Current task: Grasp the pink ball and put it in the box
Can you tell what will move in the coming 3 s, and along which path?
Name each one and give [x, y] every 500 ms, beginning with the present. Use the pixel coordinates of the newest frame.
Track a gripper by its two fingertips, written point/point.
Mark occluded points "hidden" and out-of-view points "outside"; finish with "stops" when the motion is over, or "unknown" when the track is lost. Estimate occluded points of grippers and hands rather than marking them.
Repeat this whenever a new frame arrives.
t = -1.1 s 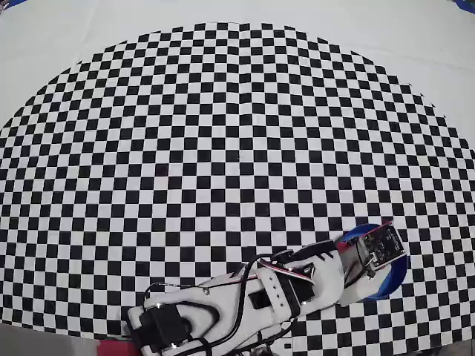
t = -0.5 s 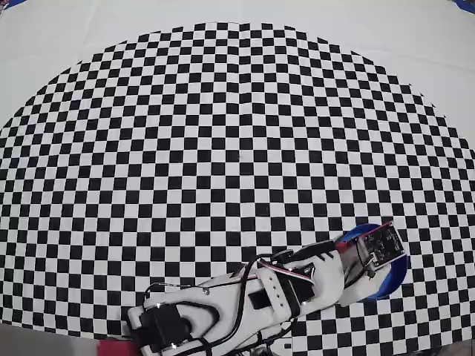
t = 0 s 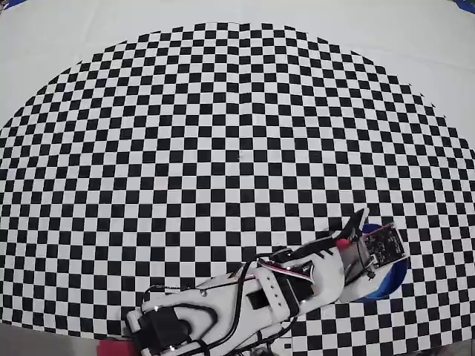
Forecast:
gripper: [422, 238]/[405, 202] [432, 165]/[417, 124] [348, 102]/[348, 101] [264, 111]/[264, 111] [238, 143]/[238, 143] [236, 158]/[235, 158] [235, 158]/[235, 158]

